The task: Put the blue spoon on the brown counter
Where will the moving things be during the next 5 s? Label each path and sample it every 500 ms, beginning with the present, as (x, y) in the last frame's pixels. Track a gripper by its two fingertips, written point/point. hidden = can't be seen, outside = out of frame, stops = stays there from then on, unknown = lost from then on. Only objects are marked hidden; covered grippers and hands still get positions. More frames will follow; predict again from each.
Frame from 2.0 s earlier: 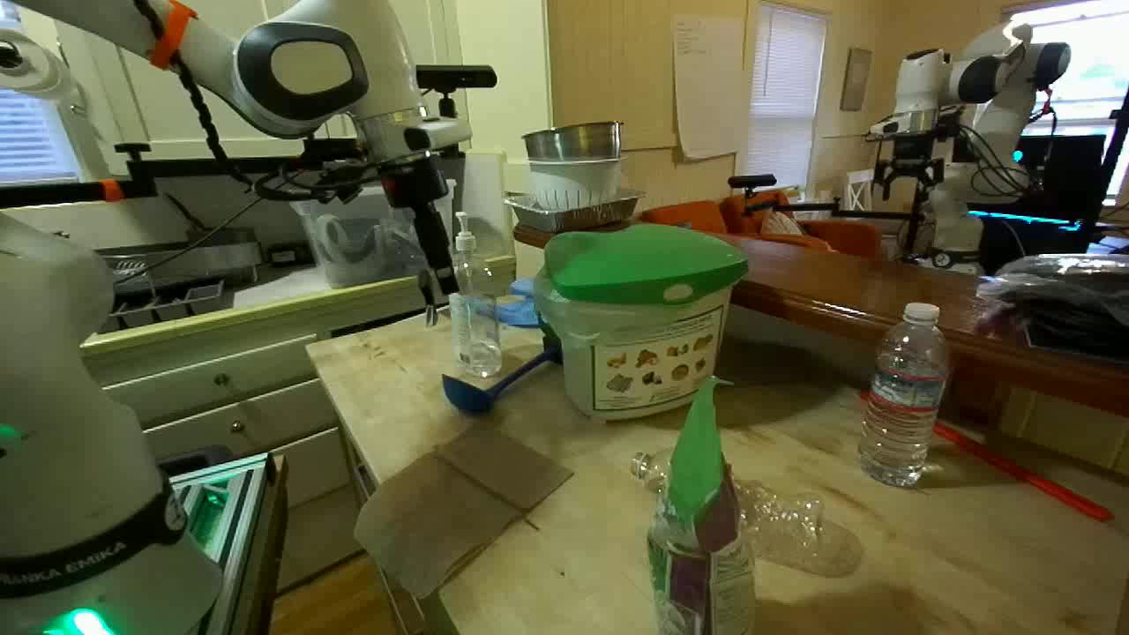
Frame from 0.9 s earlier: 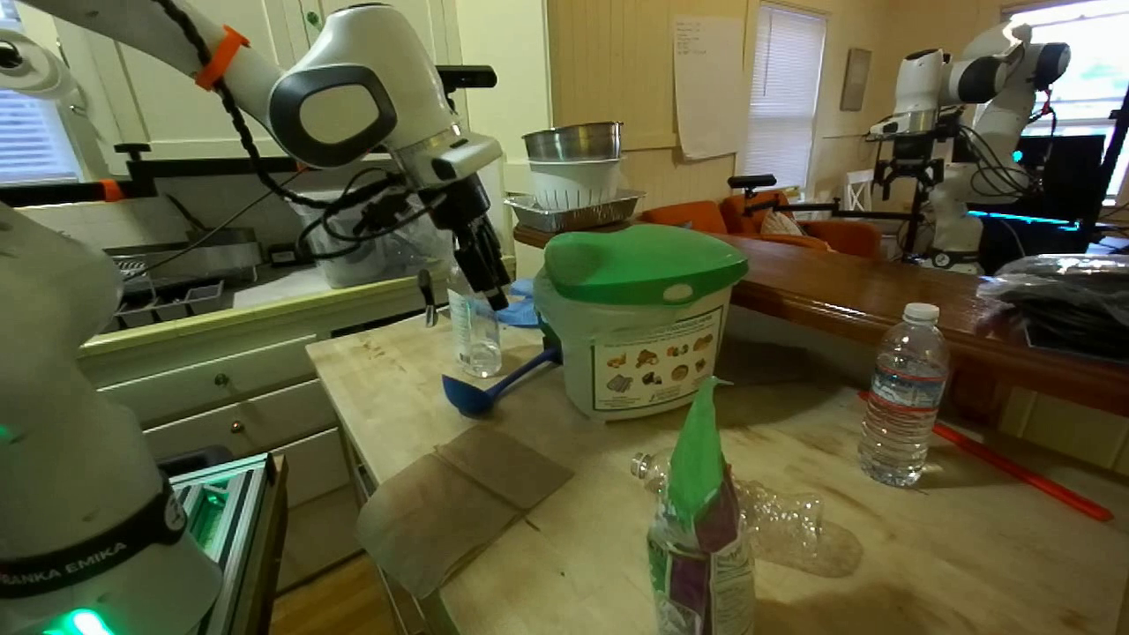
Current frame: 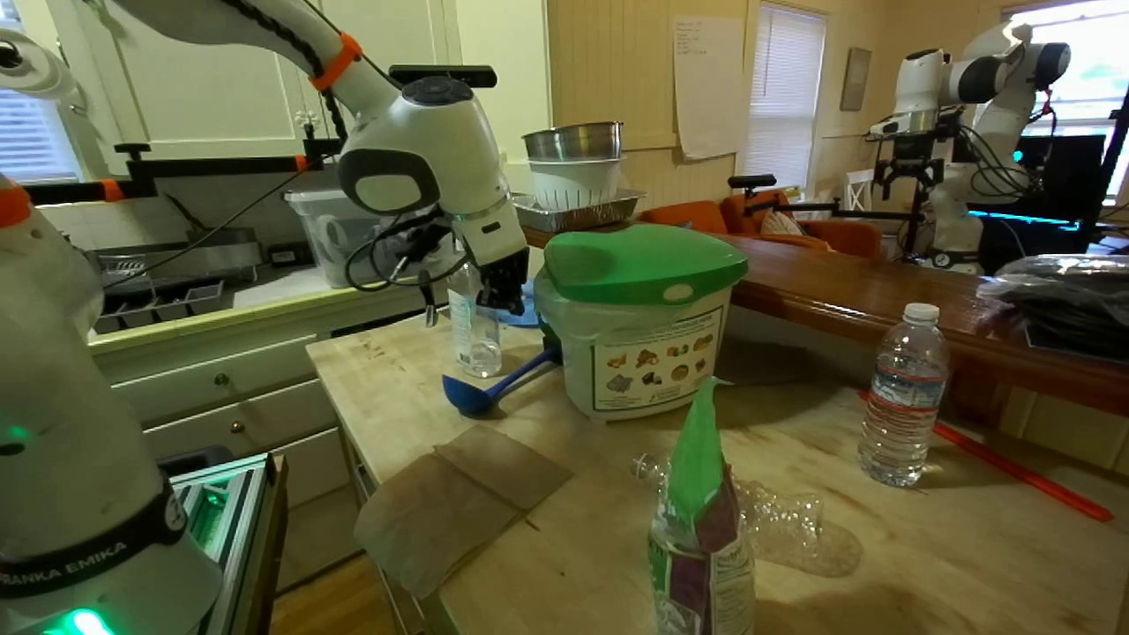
clear pump bottle: (475, 307) (468, 307) (444, 303) (435, 302) stops
gripper: (516, 313)/(516, 312) (496, 323)/(497, 323) (465, 322)/(465, 321) (463, 329)/(463, 329) (452, 336)/(458, 325) (473, 317)/(466, 297) (505, 326)/(475, 307) (508, 325)/(476, 307) (524, 337)/(492, 319) (523, 350)/(492, 328) (526, 353)/(493, 334)

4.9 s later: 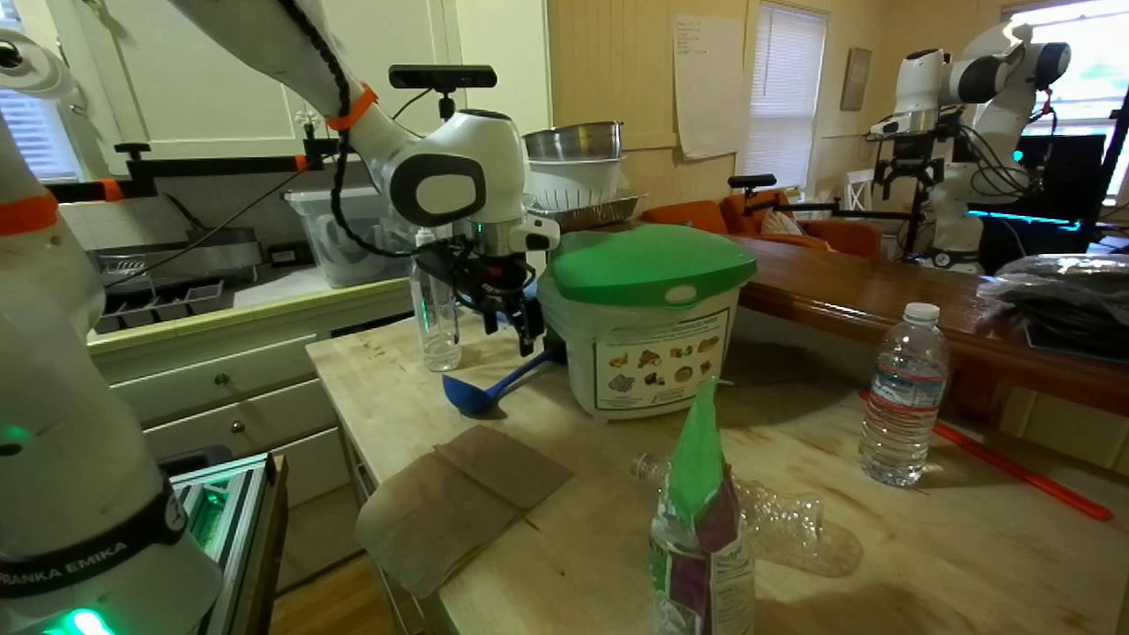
blue spoon: (508, 376) (508, 376) (508, 376) (508, 376) (508, 376) (507, 375) (497, 365) (487, 341) (487, 299) (492, 250) (498, 202)
gripper: (525, 353)/(492, 333) (521, 334)/(498, 318) (507, 349)/(489, 332) (520, 370)/(496, 352) (520, 391)/(491, 372) (520, 385)/(507, 378) (509, 375)/(503, 372) (490, 355)/(484, 352) (497, 318)/(491, 315) (497, 272)/(491, 270) (502, 219)/(495, 218)

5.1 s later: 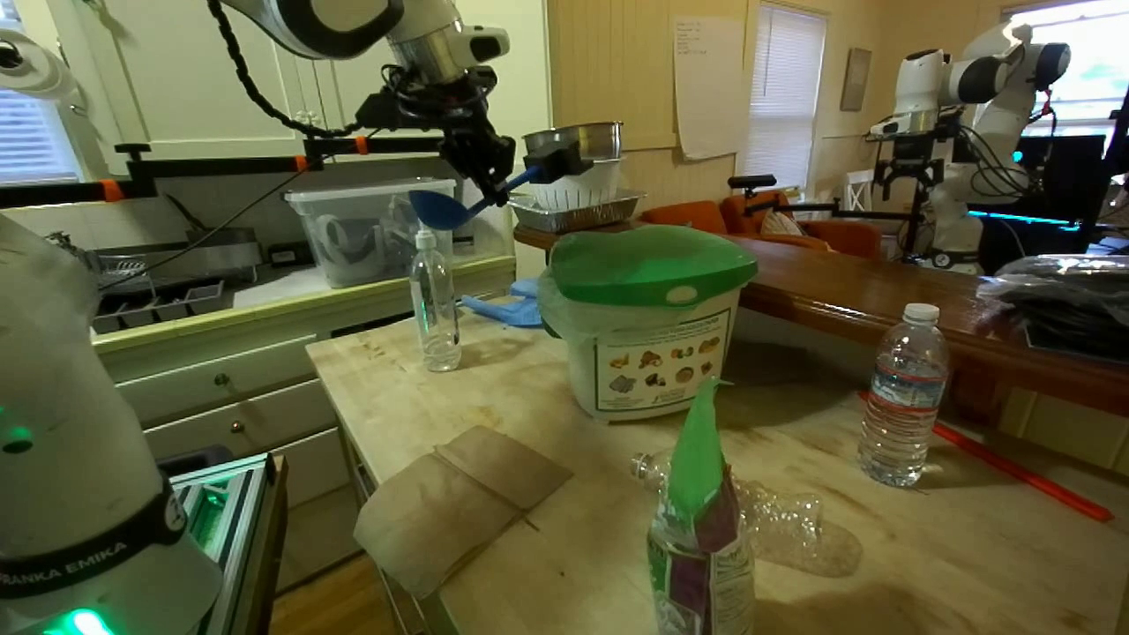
blue spoon: (499, 189) (524, 139) (584, 120) (647, 106) (717, 128) (787, 151) (823, 182) (843, 216) (859, 242) (860, 255) (853, 286)
gripper: (503, 203)/(495, 203) (525, 158)/(516, 157) (569, 146)/(559, 145) (654, 132)/(642, 133) (760, 158)/(746, 158) (808, 180)/(793, 180) (840, 222)/(826, 221) (849, 249)/(836, 247) (861, 261)/(847, 259) (865, 272)/(852, 270) (852, 304)/(840, 301)

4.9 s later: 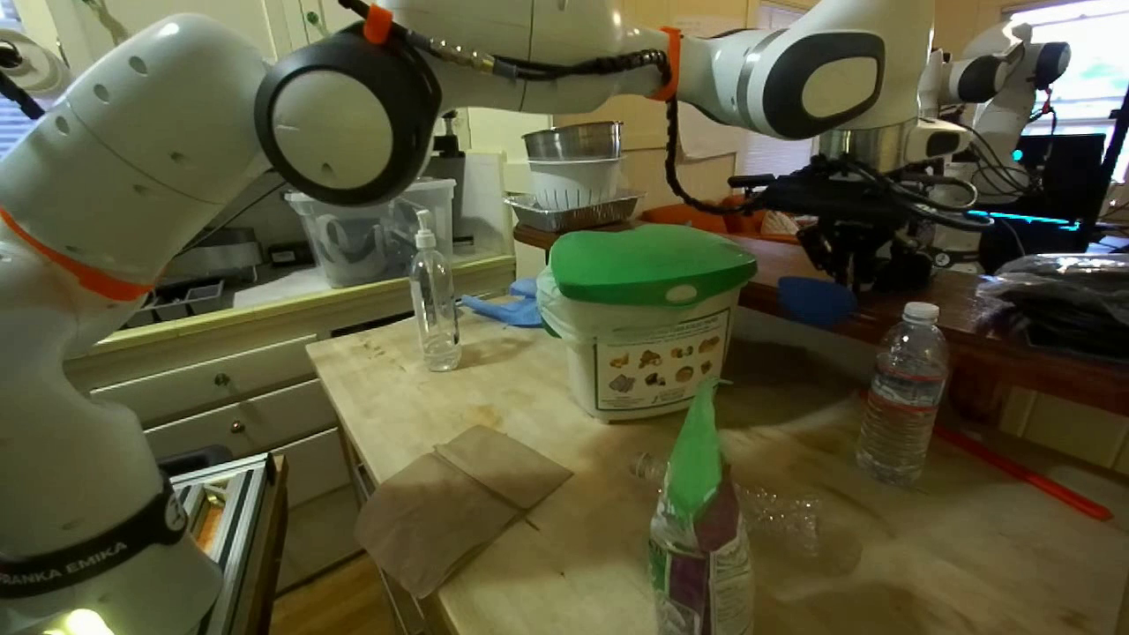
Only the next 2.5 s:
gripper: (855, 304)/(842, 301) (858, 295)/(827, 288) (885, 232)/(817, 223) (857, 142)/(807, 129) (801, 133)/(762, 119) (689, 135)/(662, 126)

